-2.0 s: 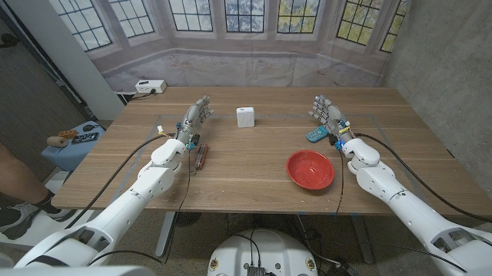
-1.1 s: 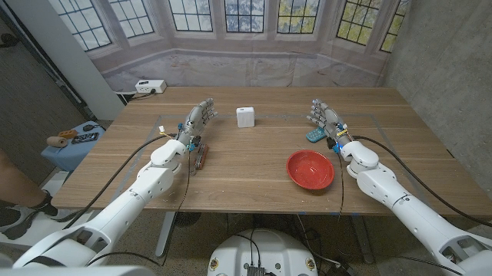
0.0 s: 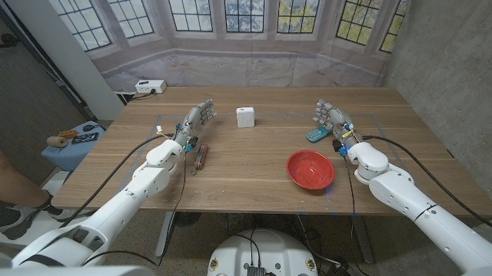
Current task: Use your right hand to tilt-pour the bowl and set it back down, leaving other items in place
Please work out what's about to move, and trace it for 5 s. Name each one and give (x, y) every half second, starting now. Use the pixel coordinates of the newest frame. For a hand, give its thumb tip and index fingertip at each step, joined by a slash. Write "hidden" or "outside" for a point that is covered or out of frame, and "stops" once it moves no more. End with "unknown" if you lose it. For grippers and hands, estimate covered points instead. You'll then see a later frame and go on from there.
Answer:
right robot hand: (327, 106)/(318, 101) (327, 106)/(317, 101) (325, 108)/(317, 104) (321, 114)/(317, 113) (320, 122)/(318, 123) (322, 126)/(321, 130) (323, 132)/(325, 135) (322, 139)/(329, 142) (322, 145)/(331, 148) (321, 151)/(331, 154) (320, 156)/(329, 159)

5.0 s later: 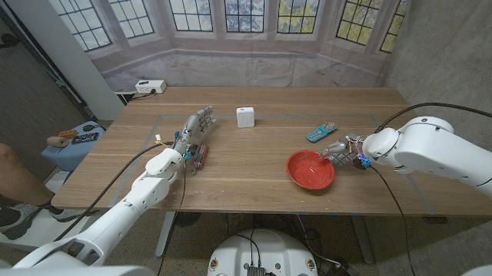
red bowl: (310, 169) (310, 169) (310, 169) (310, 169) (310, 169) (307, 167) (305, 163) (305, 162) (303, 161) (302, 159) (301, 157)
robot's right hand: (321, 156) (322, 159) (318, 162) (317, 162) (317, 163) (317, 162) (316, 161) (316, 159) (315, 156) (313, 154) (312, 151)

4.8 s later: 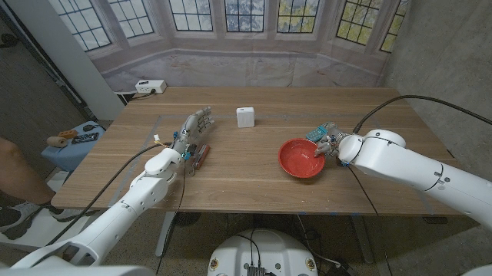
red bowl: (301, 158) (301, 155) (301, 150) (300, 145) (299, 140) (299, 136) (300, 134) (300, 134) (301, 133) (301, 131) (302, 128)
right robot hand: (314, 155)/(324, 154) (314, 150)/(324, 150) (315, 144)/(323, 142) (315, 138)/(321, 135) (315, 133)/(320, 129) (315, 129)/(320, 123) (316, 127)/(321, 121) (317, 125)/(321, 120) stops

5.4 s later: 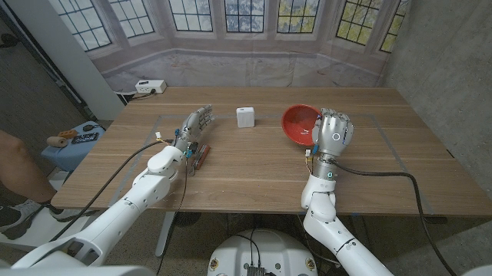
red bowl: (303, 126) (304, 127) (304, 128) (306, 127) (305, 127) (304, 129) (303, 131) (303, 133) (304, 137) (304, 141) (303, 145)
right robot hand: (317, 121)/(321, 114) (318, 123)/(322, 116) (319, 123)/(323, 117) (321, 122)/(324, 116) (321, 122)/(324, 116) (321, 123)/(324, 118) (321, 125)/(325, 120) (321, 127)/(325, 124) (320, 132)/(326, 128) (319, 137)/(325, 134) (317, 141)/(325, 139)

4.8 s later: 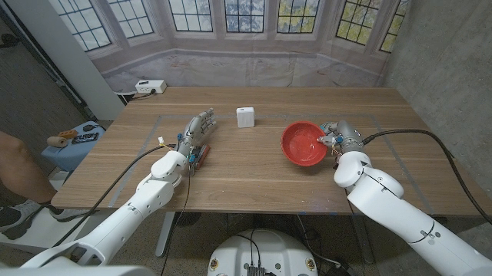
red bowl: (304, 143) (302, 147) (298, 150) (297, 154) (296, 157) (295, 160) (296, 163) stops
right robot hand: (317, 140)/(325, 137) (315, 143)/(324, 143) (311, 148)/(321, 147) (309, 152)/(320, 151) (308, 155)/(319, 155) (308, 158)/(319, 158) stops

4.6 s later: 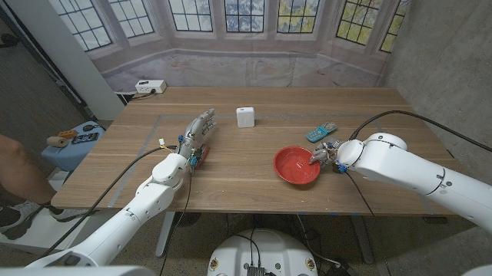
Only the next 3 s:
right robot hand: (309, 163)/(320, 163) (308, 161)/(319, 161) (307, 160)/(318, 160) (306, 156)/(317, 157) (306, 151)/(315, 153) (305, 144)/(312, 147) (306, 133)/(308, 139)

